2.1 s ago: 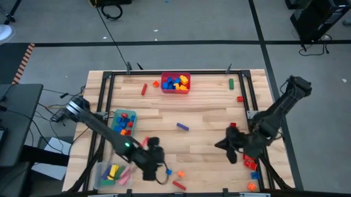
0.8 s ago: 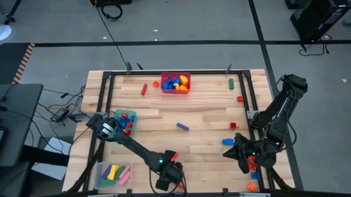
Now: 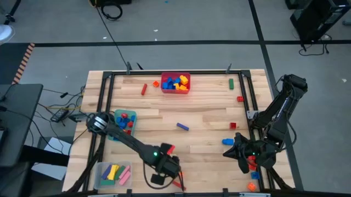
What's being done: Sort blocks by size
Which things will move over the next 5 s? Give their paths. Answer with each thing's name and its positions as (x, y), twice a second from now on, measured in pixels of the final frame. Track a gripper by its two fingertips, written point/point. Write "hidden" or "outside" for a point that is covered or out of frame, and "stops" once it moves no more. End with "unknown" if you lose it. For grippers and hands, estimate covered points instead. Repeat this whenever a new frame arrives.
robot's left gripper: (167, 163)/(166, 167) (153, 133)/(153, 137) (124, 121)/(127, 122) (121, 123)/(125, 124) (121, 123)/(125, 124) (121, 124)/(126, 124) (122, 125)/(128, 125) (129, 120)/(134, 123) (136, 115)/(138, 121) (140, 112)/(141, 119) (140, 104)/(142, 111)
robot's right gripper: (223, 156)/(223, 155) (223, 155)/(223, 155) (222, 152)/(222, 152) (216, 142)/(217, 141) (212, 138)/(213, 134) (213, 143)/(214, 139) (219, 148)/(219, 144) (227, 141)/(229, 134) (230, 147)/(230, 137) (228, 151)/(229, 145) (213, 137)/(216, 134)

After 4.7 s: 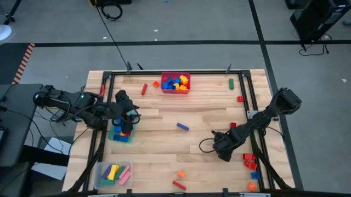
large blue block: hidden (200, 109) (183, 87) (175, 77) hidden (178, 80) stops
robot's left gripper: (140, 108)/(141, 115) (145, 105)/(146, 112) (147, 92)/(149, 99) (145, 87)/(148, 92) (146, 84)/(149, 90) stops
robot's right gripper: (226, 149)/(228, 145) (203, 123)/(206, 119) (178, 88)/(180, 85) (177, 80)/(180, 78) (178, 80)/(182, 75) (199, 96)/(203, 91) (202, 106)/(207, 102) (223, 90)/(230, 90) (227, 81)/(232, 82) (229, 84)/(234, 85) (217, 89)/(221, 90)

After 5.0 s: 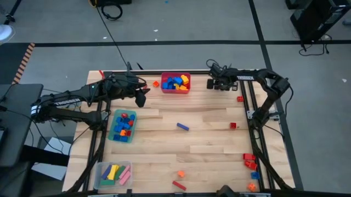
long green block: hidden hidden hidden hidden (203, 83) (191, 86) (191, 83) (189, 83) (181, 85) (173, 86) hidden
robot's left gripper: (147, 85)/(150, 89) (147, 85)/(150, 89) (147, 85)/(150, 89) (145, 84)/(149, 89) (148, 80)/(152, 84) (167, 84)/(169, 87) (186, 79)/(187, 82) (196, 82)/(196, 84) (196, 84)/(196, 85) (179, 84)/(179, 85) (144, 113)/(145, 114)
robot's right gripper: (217, 89)/(221, 90) (219, 89)/(223, 90) (221, 82)/(226, 84) (219, 86)/(221, 86) (202, 88)/(204, 87) (190, 91)/(191, 90) (189, 89)/(190, 87) (188, 89)/(189, 87) (188, 90)/(189, 87) (191, 99)/(195, 95) (195, 109)/(199, 106)

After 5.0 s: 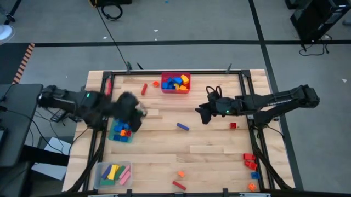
small orange block: (181, 174) (181, 174) (181, 174) (181, 174) (181, 174) (181, 174) hidden hidden hidden (196, 137) (189, 124)
robot's left gripper: (144, 113)/(145, 114) (128, 159)/(129, 161) (119, 173)/(121, 175) (118, 171)/(121, 175) (116, 164)/(120, 169) (120, 153)/(123, 160) (122, 151)/(125, 159) (125, 151)/(127, 159) (150, 149)/(152, 157) (170, 137)/(172, 146) (175, 121)/(178, 130)
robot's right gripper: (195, 109)/(199, 106) (197, 121)/(199, 117) (202, 138)/(203, 132) (210, 152)/(210, 146) (198, 162)/(198, 154) (185, 169)/(187, 160) (178, 177)/(181, 169) (180, 171)/(181, 167) (188, 140)/(190, 136) (192, 139)/(193, 136) (186, 125)/(185, 123)

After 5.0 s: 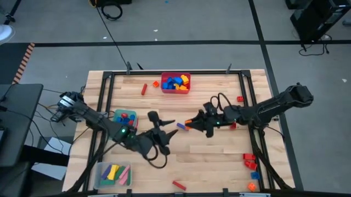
small orange block: (189, 124) (187, 119) (187, 119) (187, 119) (183, 118) (177, 123) hidden hidden hidden hidden hidden
robot's left gripper: (175, 121)/(178, 130) (184, 115)/(185, 124) (190, 115)/(191, 124) (190, 116)/(191, 122) (187, 113)/(188, 119) (178, 121)/(180, 127) (156, 114)/(159, 119) (130, 109)/(134, 113) (124, 115)/(128, 118) (124, 118)/(128, 121) (124, 118)/(128, 121)
robot's right gripper: (186, 125)/(185, 123) (184, 118)/(183, 116) (184, 117)/(183, 116) (184, 118)/(183, 116) (183, 117)/(183, 112) (186, 113)/(187, 109) (196, 126)/(201, 122) (196, 127)/(201, 123) (194, 126)/(200, 122) stops

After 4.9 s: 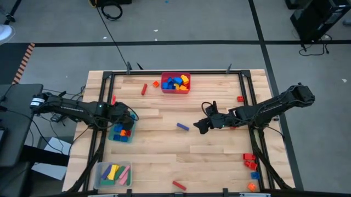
robot's left gripper: (124, 118)/(128, 121) (123, 117)/(129, 122) (125, 114)/(130, 119) (134, 108)/(139, 114) (140, 107)/(144, 114) (147, 113)/(150, 121) (148, 114)/(152, 121) (152, 113)/(155, 120) (152, 113)/(156, 120) (151, 112)/(154, 118) (139, 103)/(143, 110)
robot's right gripper: (194, 124)/(199, 121) (193, 124)/(199, 121) (193, 125)/(198, 121) (190, 116)/(194, 111) (208, 129)/(213, 125) (232, 147)/(237, 141) (243, 159)/(247, 149) (248, 162)/(250, 152) (246, 161)/(248, 153) (244, 158)/(245, 154) (209, 140)/(213, 137)

